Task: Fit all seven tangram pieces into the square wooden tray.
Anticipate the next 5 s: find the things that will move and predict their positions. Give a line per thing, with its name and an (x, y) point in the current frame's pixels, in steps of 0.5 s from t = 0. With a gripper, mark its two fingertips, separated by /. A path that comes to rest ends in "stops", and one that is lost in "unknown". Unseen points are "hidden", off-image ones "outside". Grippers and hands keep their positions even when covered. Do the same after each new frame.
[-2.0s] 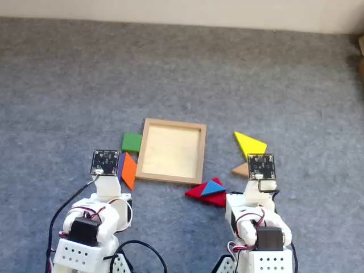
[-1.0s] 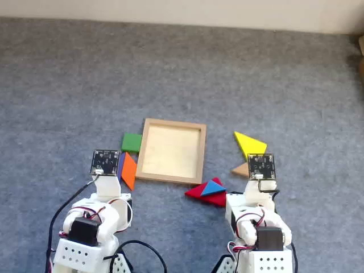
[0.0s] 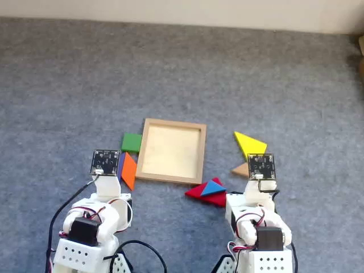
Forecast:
right gripper: (241, 193)/(247, 193) (248, 184)/(254, 184) (256, 167)/(262, 168) (256, 156)/(261, 158) (241, 151)/(250, 151) (239, 144)/(256, 142) (237, 143)/(260, 140) (236, 145)/(262, 142) (235, 146)/(263, 143) (235, 149)/(263, 145) (235, 151)/(263, 147)

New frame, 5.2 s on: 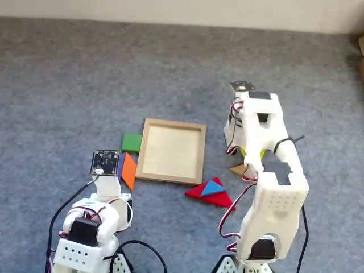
small tan triangle: (242, 170) (241, 171) (238, 172) (237, 172) (237, 172) (237, 172) (236, 172) (236, 172) (236, 172) (233, 171) (229, 169)

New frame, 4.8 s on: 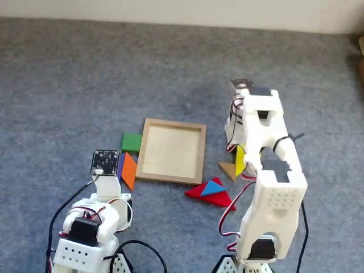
large yellow triangle: (248, 155) (247, 154) (247, 155) (246, 156) (245, 156) (244, 155) (244, 155) (244, 154) (245, 154) (243, 153) (241, 151)
right gripper: (234, 149)/(262, 147) (230, 149)/(268, 148) (231, 155)/(264, 154) (231, 158)/(261, 157) (230, 157)/(260, 156) (230, 154)/(257, 152) (229, 153)/(256, 151) (228, 155)/(258, 152) (227, 157)/(260, 154) (227, 155)/(257, 151) (227, 154)/(253, 148)

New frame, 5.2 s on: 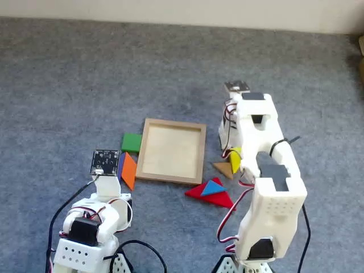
large yellow triangle: (240, 151) (237, 146) (230, 142) (231, 140) (246, 153) (249, 159) (251, 165) (252, 168) (251, 167) (251, 167) (248, 163)
right gripper: (227, 153)/(251, 147) (228, 149)/(249, 144) (220, 152)/(239, 144) (220, 150)/(239, 142) (231, 149)/(249, 143) (235, 150)/(250, 145) (238, 150)/(250, 147) (239, 153)/(255, 151) (237, 157)/(262, 157) (236, 160)/(269, 163) (232, 163)/(263, 161)

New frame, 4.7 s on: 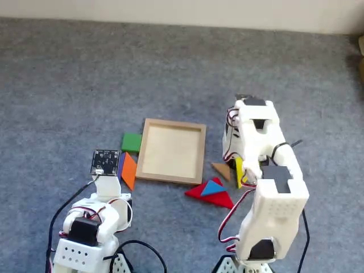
large yellow triangle: (248, 165) (247, 162) (246, 159) (244, 158) (244, 158) (244, 159) (245, 159) (245, 155) (243, 153) (238, 155) (238, 155)
right gripper: (233, 165)/(264, 163) (231, 162)/(262, 160) (227, 154)/(260, 156) (225, 151)/(259, 154) (225, 153)/(259, 156) (225, 154)/(258, 157) (226, 155)/(257, 157) (227, 151)/(254, 152) (221, 147)/(243, 147) (205, 143)/(225, 141) (216, 143)/(246, 141)

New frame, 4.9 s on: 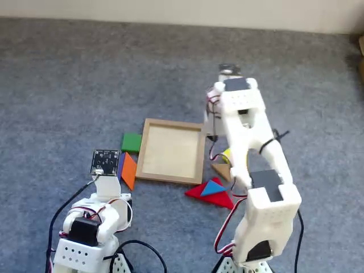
large yellow triangle: (238, 155) (239, 156) (239, 156) (239, 155) (239, 155) (238, 151) (236, 146) (234, 143) stops
right gripper: (215, 139)/(245, 138) (220, 155)/(253, 154) (220, 155)/(253, 154) (220, 155)/(251, 154) (220, 155)/(250, 154) (220, 152)/(246, 149) (207, 147)/(229, 143) (196, 143)/(216, 139) (206, 143)/(233, 140) (214, 142)/(246, 142) (215, 142)/(245, 142)

